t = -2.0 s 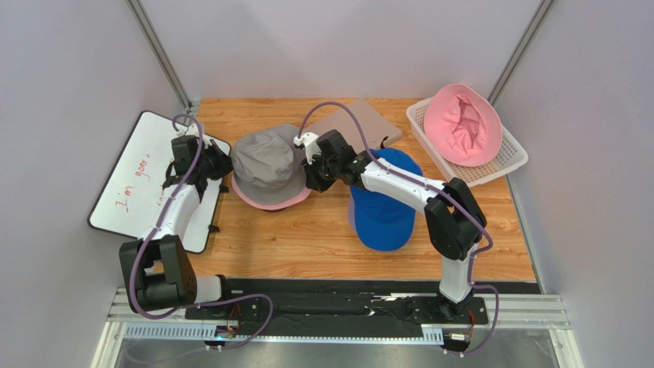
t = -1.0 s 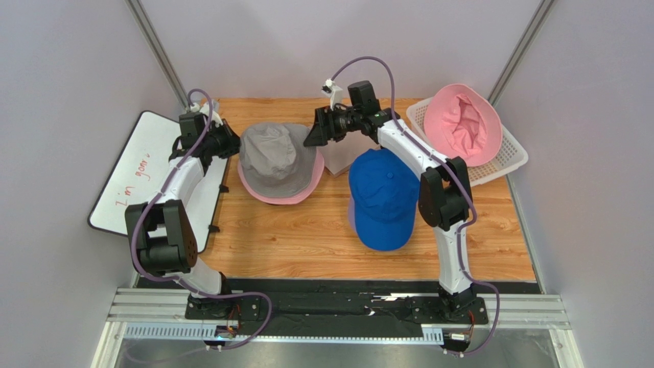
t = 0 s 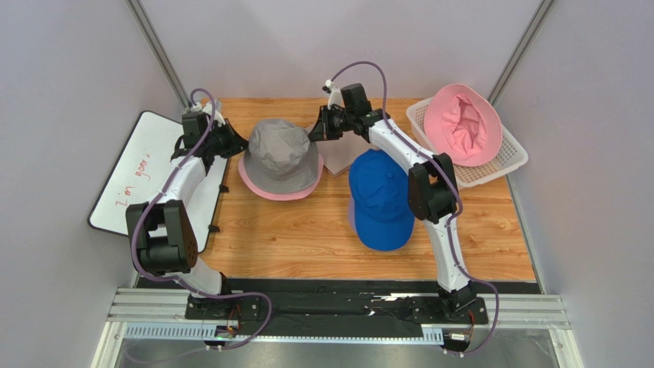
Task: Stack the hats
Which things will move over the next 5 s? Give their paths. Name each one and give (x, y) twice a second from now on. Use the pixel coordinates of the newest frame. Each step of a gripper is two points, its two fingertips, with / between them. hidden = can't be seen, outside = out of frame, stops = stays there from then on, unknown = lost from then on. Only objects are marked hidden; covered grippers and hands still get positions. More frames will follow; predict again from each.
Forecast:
beige bucket hat with pink lining: (463, 125) (463, 125) (463, 125) (463, 125) (463, 125) (463, 125) (463, 125) (461, 123) (476, 65) (365, 75) (304, 90)
robot's left gripper: (249, 144)/(249, 144) (251, 148)/(251, 148) (245, 156)/(251, 154) (208, 156)/(233, 143) (193, 134)/(224, 126) (214, 158)/(240, 151) (219, 158)/(244, 152) (218, 158)/(244, 152) (214, 153)/(242, 148) (252, 130)/(273, 138) (275, 135)/(280, 138)
robot's right gripper: (311, 139)/(311, 139) (314, 146)/(314, 146) (317, 150)/(325, 148) (346, 139)/(365, 137) (443, 114)/(471, 116) (487, 128)/(512, 134) (486, 128)/(508, 133) (493, 127)/(493, 127) (520, 54)/(520, 54) (382, 24)/(382, 24) (294, 57)/(294, 57)

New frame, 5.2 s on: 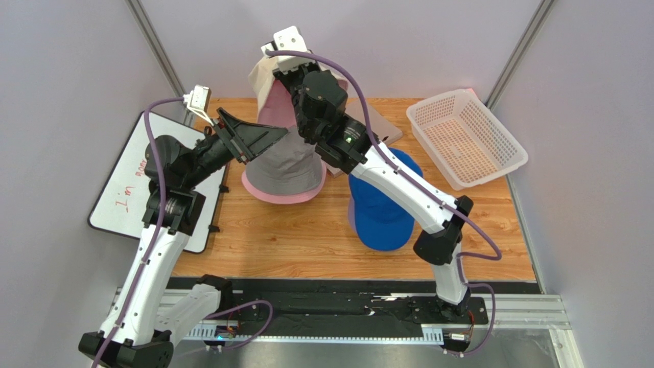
beige bucket hat with pink lining: (294, 92) (307, 107) (307, 112) (311, 113) (311, 116) (309, 120) (309, 123) (311, 122) (321, 116) (320, 127) (296, 146)
robot's left gripper: (283, 132)/(286, 128) (286, 116)/(287, 106) (292, 126)/(290, 120) (297, 130)/(298, 118) (292, 123)/(294, 110) (286, 122)/(286, 112) (284, 121)/(283, 114) (291, 119)/(291, 119) (316, 76)/(316, 76) (308, 99)/(308, 99) (274, 124)/(274, 124)
robot's right gripper: (304, 55)/(304, 55) (315, 69)/(315, 69) (308, 72)/(308, 72) (314, 81)/(314, 81) (327, 101)/(327, 101) (317, 134)/(317, 134) (316, 149)/(316, 149) (315, 156)/(315, 156) (328, 152)/(360, 134) (337, 143)/(366, 126) (328, 141)/(356, 127)

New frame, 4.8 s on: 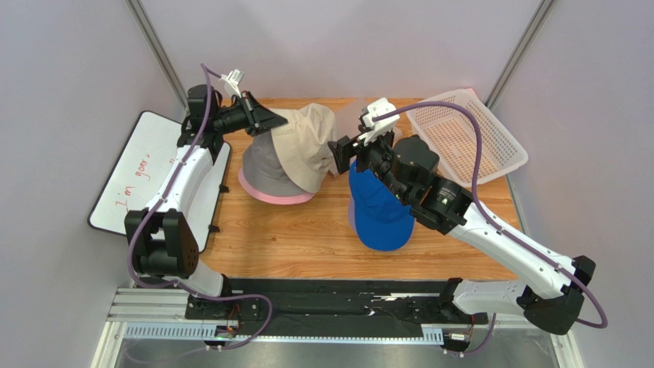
beige bucket hat with pink lining: (304, 144) (283, 149) (270, 144) (270, 144) (270, 144) (270, 144) (271, 142) (266, 140) stops
robot's left gripper: (287, 120)/(287, 120) (258, 134)/(258, 134) (242, 146)/(242, 146) (243, 156)/(243, 156) (244, 157)/(244, 157) (244, 157)/(244, 157) (242, 150)/(242, 150) (238, 146)/(238, 146) (231, 156)/(231, 156) (235, 156)/(235, 156) (240, 155)/(240, 155)
robot's right gripper: (330, 143)/(357, 127) (316, 148)/(340, 135) (316, 128)/(338, 120) (299, 136)/(316, 128) (283, 131)/(298, 122) (279, 131)/(285, 127) (287, 125)/(287, 125) (279, 111)/(279, 111) (269, 123)/(269, 123) (269, 140)/(269, 140) (271, 140)/(290, 126)

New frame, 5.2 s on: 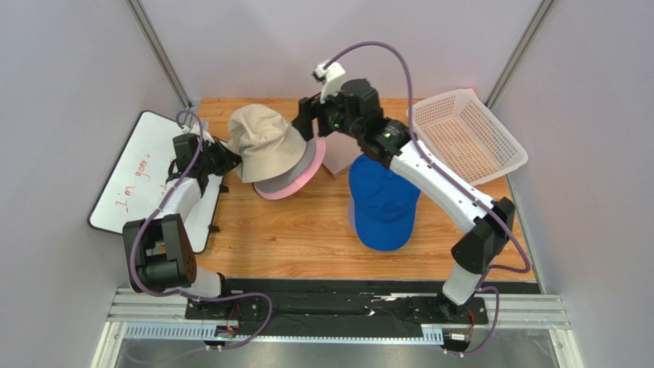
grey bucket hat: (284, 158) (288, 157) (288, 157) (288, 157) (286, 157) (284, 156) (287, 156) (292, 155) (296, 155) (300, 156) (303, 157)
pink bucket hat: (288, 165) (292, 165) (292, 165) (292, 165) (289, 164) (287, 164) (289, 164) (295, 162) (299, 162) (304, 163) (308, 165)
beige bucket hat with pink lining: (266, 143) (269, 144) (269, 144) (270, 143) (270, 143) (273, 143) (276, 145) (281, 150) (286, 151) stops
robot's left gripper: (242, 159)/(242, 159) (244, 159)/(244, 159) (245, 158)/(245, 158) (244, 158)/(244, 158) (244, 156)/(244, 156) (244, 153)/(244, 153) (243, 152)/(243, 152) (252, 162)/(252, 162) (254, 156)/(254, 156) (257, 144)/(257, 144) (259, 140)/(259, 140)
robot's right gripper: (293, 124)/(314, 112) (296, 143)/(311, 134) (297, 142)/(312, 136) (295, 144)/(311, 138) (299, 146)/(306, 143) (309, 145)/(309, 145) (313, 143)/(313, 143) (314, 149)/(314, 149) (325, 158)/(325, 158) (323, 168)/(323, 168) (326, 171)/(344, 160)

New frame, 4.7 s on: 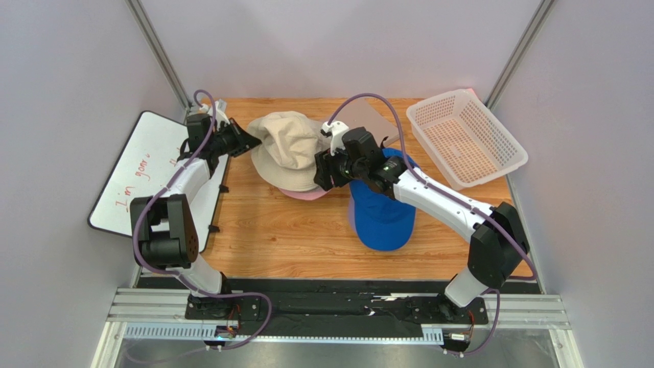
beige bucket hat with pink lining: (290, 151) (291, 150) (291, 149) (291, 149) (292, 149) (294, 147) (300, 144) (304, 145) stops
robot's left gripper: (260, 141)/(260, 141) (260, 139)/(260, 139) (262, 137)/(262, 137) (262, 137)/(262, 137) (264, 137)/(264, 137) (264, 135)/(264, 135) (270, 134)/(270, 134) (275, 139)/(275, 139) (237, 158)/(255, 150) (261, 171)/(275, 165) (273, 167)/(282, 162)
robot's right gripper: (314, 181)/(329, 172) (342, 132)/(360, 124) (326, 133)/(339, 131) (320, 133)/(331, 133) (318, 134)/(325, 135) (323, 134)/(323, 134) (334, 133)/(334, 133) (339, 135)/(339, 135) (342, 139)/(342, 139) stops

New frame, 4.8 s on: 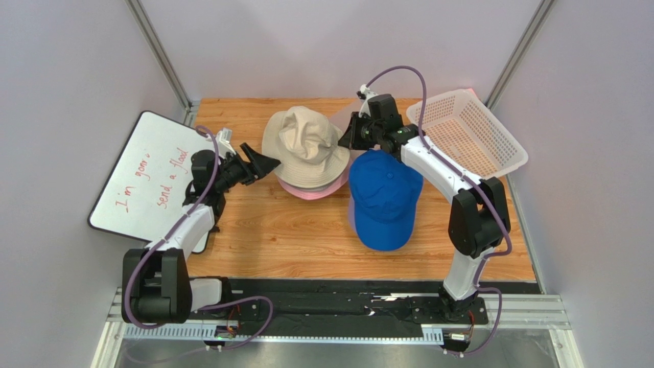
grey bucket hat: (311, 155) (311, 156) (312, 157) (314, 157) (310, 156) (302, 156) (298, 155) (298, 153) (296, 150) (297, 149) (299, 144)
pink bucket hat: (314, 165) (314, 165) (315, 165) (317, 165) (312, 164) (304, 163) (300, 163) (300, 160) (298, 157) (299, 156) (300, 150)
beige bucket hat with pink lining: (307, 146) (307, 147) (308, 149) (311, 149) (305, 147) (295, 145) (292, 144) (292, 142) (292, 138) (294, 138) (297, 134)
robot's left gripper: (268, 167)/(280, 161) (277, 163)/(279, 162) (278, 163)/(278, 163) (284, 169)/(284, 169) (278, 167)/(278, 167) (262, 153)/(262, 153) (259, 152)/(259, 152) (261, 144)/(261, 144) stops
robot's right gripper: (341, 144)/(341, 144) (342, 145)/(342, 145) (344, 148)/(344, 148) (347, 149)/(347, 149) (343, 150)/(343, 150) (320, 166)/(324, 165) (340, 142)/(357, 140) (322, 145)/(335, 145) (318, 141)/(329, 141) (322, 139)/(322, 139) (331, 136)/(331, 136)

